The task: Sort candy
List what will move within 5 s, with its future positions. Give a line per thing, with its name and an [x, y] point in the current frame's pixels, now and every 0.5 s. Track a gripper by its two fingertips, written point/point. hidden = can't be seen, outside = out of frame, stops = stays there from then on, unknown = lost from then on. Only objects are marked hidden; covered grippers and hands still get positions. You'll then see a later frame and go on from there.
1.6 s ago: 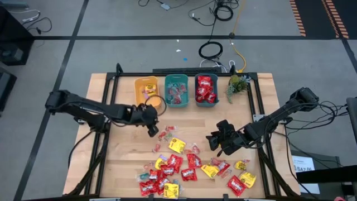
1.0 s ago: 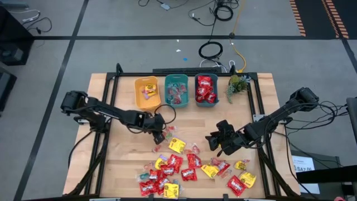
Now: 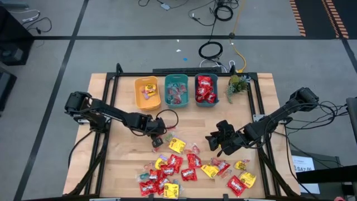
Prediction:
robot's left gripper: [160, 133]/[160, 133] [158, 124]/[158, 124] [169, 96]/[169, 96] [176, 81]/[177, 83] [175, 79]/[177, 82] [175, 80]/[177, 83] [173, 91]/[174, 94] [173, 115]/[174, 119] [170, 124]/[171, 128] [170, 126]/[170, 130] [170, 127]/[170, 128]

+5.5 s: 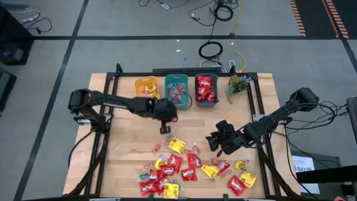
red hard candy in clear wrapper: [173, 119] hidden hidden [172, 93] stops
yellow candy packet: [210, 170] [210, 170] [210, 170] [210, 170] [210, 170] [210, 170] hidden hidden hidden hidden [189, 133]
robot's left gripper: [173, 118]/[173, 118] [173, 88]/[173, 88] [171, 80]/[173, 83] [172, 84]/[174, 88] [168, 102]/[169, 106] [155, 117]/[157, 121] [148, 131]/[149, 135] [144, 123]/[144, 127] stops
robot's right gripper: [206, 137]/[211, 134] [206, 137]/[211, 134] [206, 135]/[211, 132] [206, 135]/[210, 132] [205, 137]/[208, 129] [209, 144]/[209, 132] [210, 167]/[210, 155] [209, 174]/[209, 163] [209, 173]/[209, 171] [211, 171]/[211, 171] [192, 139]/[192, 139]

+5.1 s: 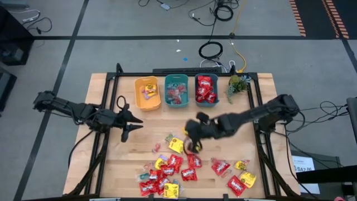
yellow candy packet: [189, 133] [169, 111] [157, 102] [147, 95] stops
robot's right gripper: [187, 134]/[187, 134] [159, 104]/[159, 104] [148, 85]/[149, 83] [146, 88]/[151, 82] [153, 91]/[158, 85] [166, 108]/[170, 100] [172, 133]/[176, 124] [175, 149]/[180, 141] [177, 147]/[179, 144] [178, 146]/[178, 146] [184, 138]/[184, 138]

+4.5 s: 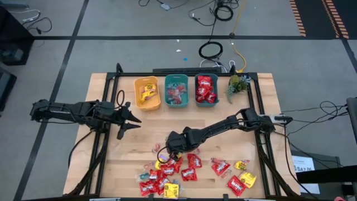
yellow candy packet: hidden hidden [163, 93] [158, 95] [153, 97] [150, 99] stops
robot's right gripper: [178, 146]/[178, 146] [184, 136]/[184, 136] [166, 95]/[166, 95] [148, 88]/[148, 88] [146, 93]/[149, 88] [147, 98]/[151, 92] [158, 91]/[162, 86] [178, 103]/[181, 98] [200, 132]/[204, 128] [197, 149]/[202, 144] [198, 151]/[202, 146]

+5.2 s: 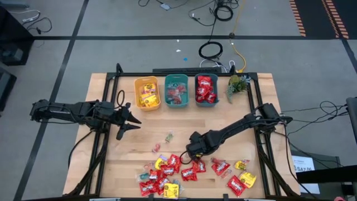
red hard candy in clear wrapper: hidden hidden [186, 113] [180, 103] [175, 93] stops
robot's right gripper: [199, 150]/[202, 146] [199, 144]/[199, 144] [182, 106]/[182, 106] [173, 86]/[173, 86] [171, 86]/[175, 83] [171, 88]/[179, 83] [193, 91]/[200, 87] [209, 127]/[215, 125] [198, 158]/[203, 155] [197, 166]/[203, 163] [202, 162]/[202, 162]

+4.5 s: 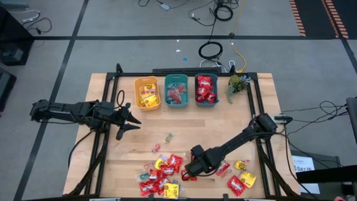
red Skittles packet: hidden hidden hidden [202, 99] [203, 91] stops
robot's left gripper: [142, 124]/[141, 128] [141, 124]/[140, 128] [142, 124]/[141, 128] [142, 123]/[141, 128] [142, 123]/[141, 128] [142, 122]/[141, 127] [143, 119]/[142, 123] [143, 116]/[142, 123] [148, 119]/[150, 125] [154, 134]/[158, 140] [155, 140]/[159, 146]
robot's right gripper: [197, 166]/[203, 163] [202, 162]/[202, 162] [210, 130]/[210, 130] [208, 91]/[208, 91] [206, 82]/[212, 80] [204, 85]/[212, 81] [210, 100]/[218, 97] [213, 127]/[221, 124] [218, 132]/[225, 128] [222, 143]/[227, 136] [221, 155]/[223, 146]

